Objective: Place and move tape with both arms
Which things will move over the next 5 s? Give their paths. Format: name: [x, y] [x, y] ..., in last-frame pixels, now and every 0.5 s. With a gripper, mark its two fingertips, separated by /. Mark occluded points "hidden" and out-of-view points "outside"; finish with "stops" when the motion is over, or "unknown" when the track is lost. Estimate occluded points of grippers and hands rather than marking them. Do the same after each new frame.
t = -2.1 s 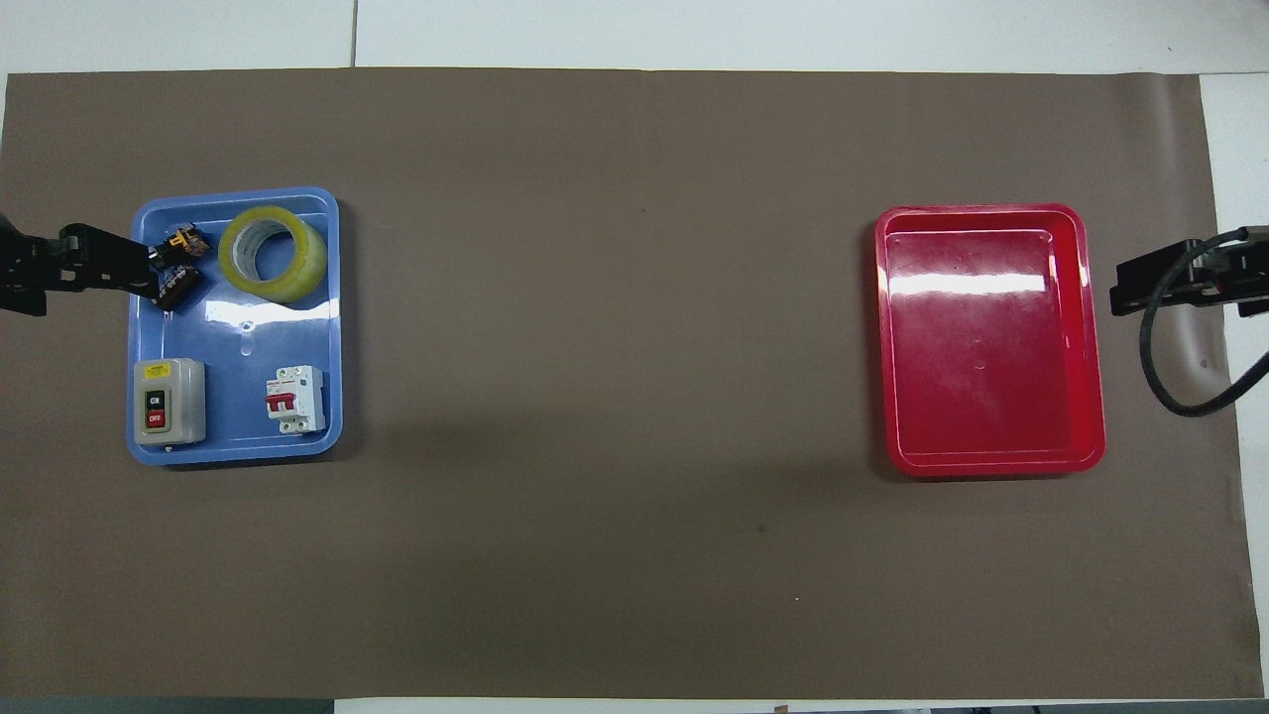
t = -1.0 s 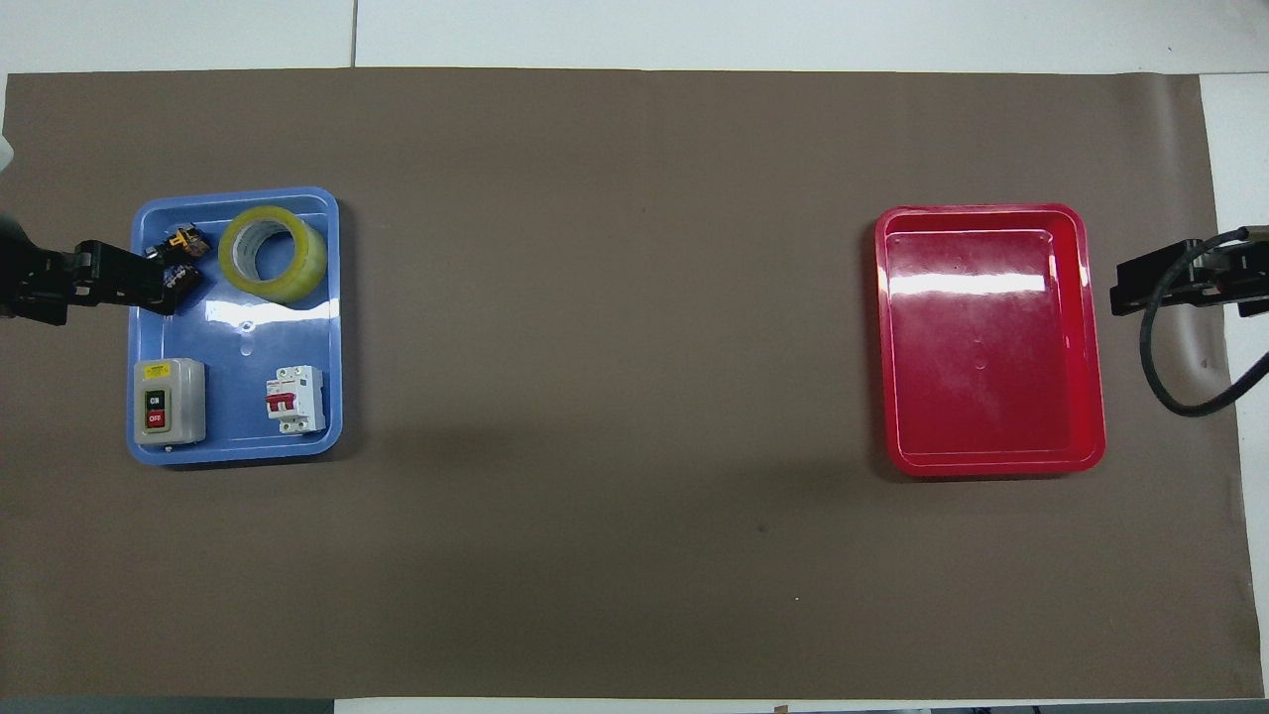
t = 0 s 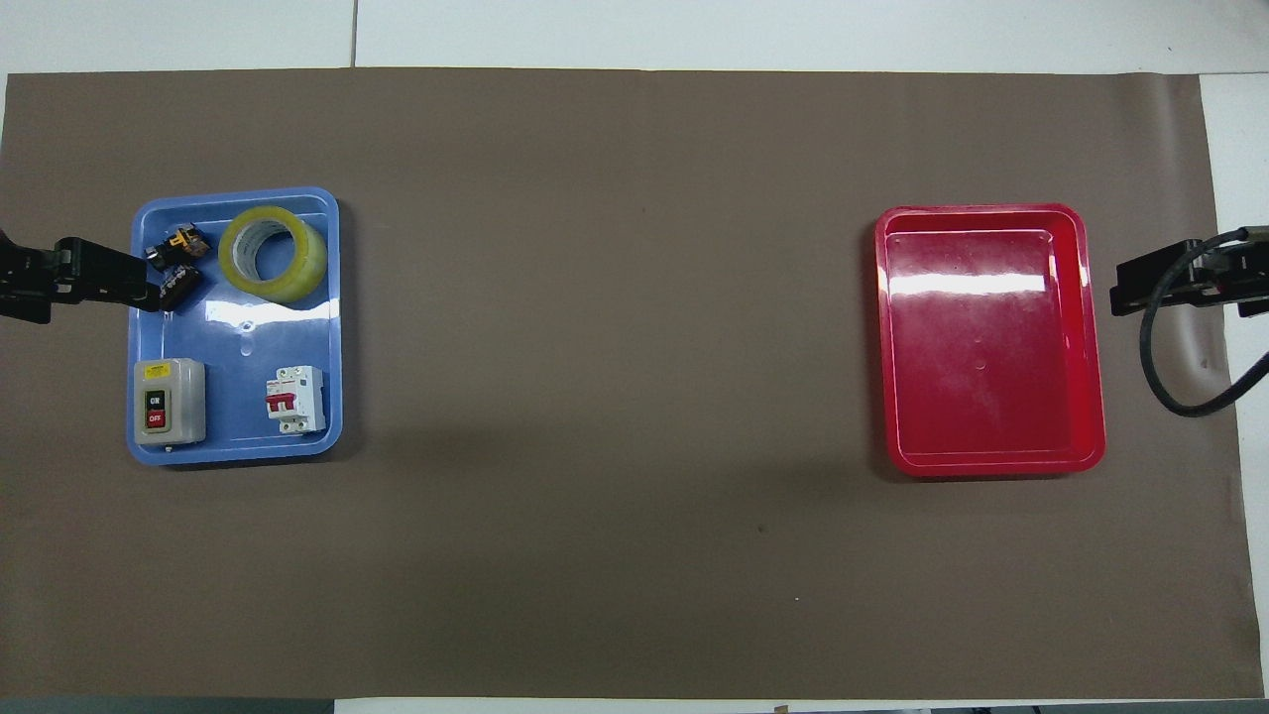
yellow tape roll: [272, 254] [272, 254] [272, 254] [272, 254] [272, 256] [266, 259] [253, 263] [366, 260] [520, 289] [616, 323] [633, 338]
robot's left gripper: [142, 294]/[38, 307] [155, 257]/[55, 271] [222, 226]/[141, 234] [246, 247]/[174, 252] [263, 267]/[195, 272] [245, 270]/[225, 272] [219, 267]/[202, 269] [332, 262]/[315, 266] [497, 292]/[481, 297] [586, 321]/[570, 325] [606, 336]/[588, 339]

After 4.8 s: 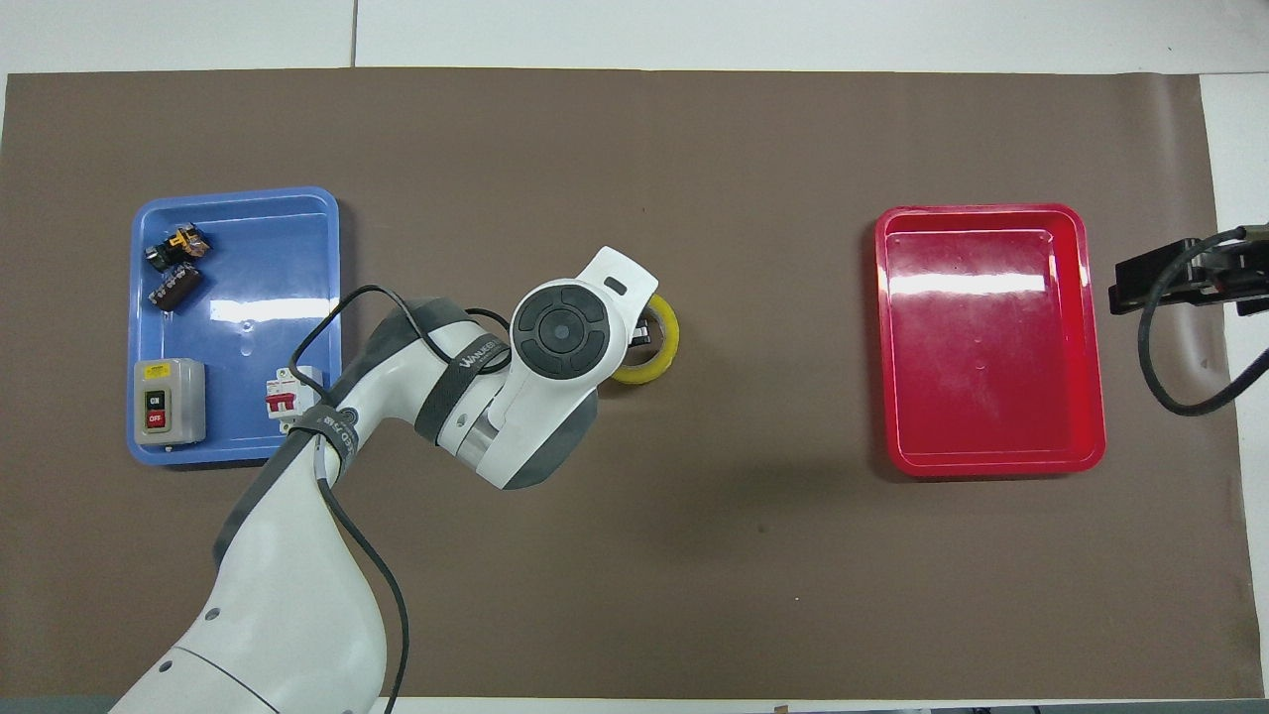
yellow tape roll: [632, 337] [634, 339] [634, 339] [634, 339] [634, 339] [634, 339] [635, 339] [639, 338] [665, 325] [837, 282] [966, 300]
robot's left gripper: [602, 334]/[586, 337] [618, 330]/[573, 339] [528, 283]/[453, 301] [363, 269]/[278, 283] [214, 284]/[121, 295] [151, 285]/[49, 298] [140, 300]/[39, 310] stops
robot's right gripper: [1243, 300]/[1122, 299] [1243, 300]/[1122, 299] [1158, 297]/[1044, 305] [916, 269]/[827, 292] [733, 288]/[658, 306] [706, 305]/[640, 321] [706, 318]/[640, 334] [682, 327]/[665, 331] [701, 319]/[685, 322] [882, 270]/[865, 275] [1004, 281]/[989, 289]

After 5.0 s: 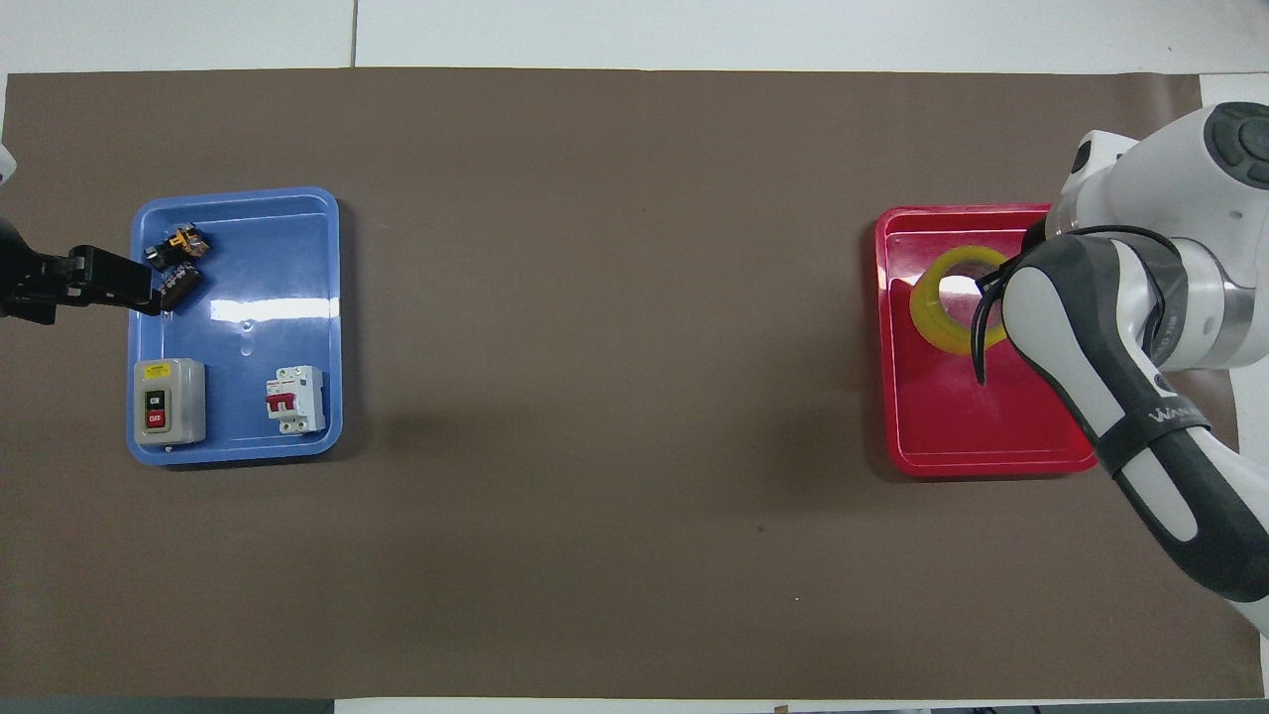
yellow tape roll: [966, 299] [980, 331] [984, 343] stops
robot's right gripper: [1004, 281]/[988, 288] [1016, 310]/[1002, 318] [1020, 318]/[1006, 326] [1020, 318]/[1003, 328] [1047, 257]/[978, 293] [1039, 267]/[954, 280] [1185, 283]/[1082, 275] outside/[1156, 292] [1250, 301]/[1128, 303] stops

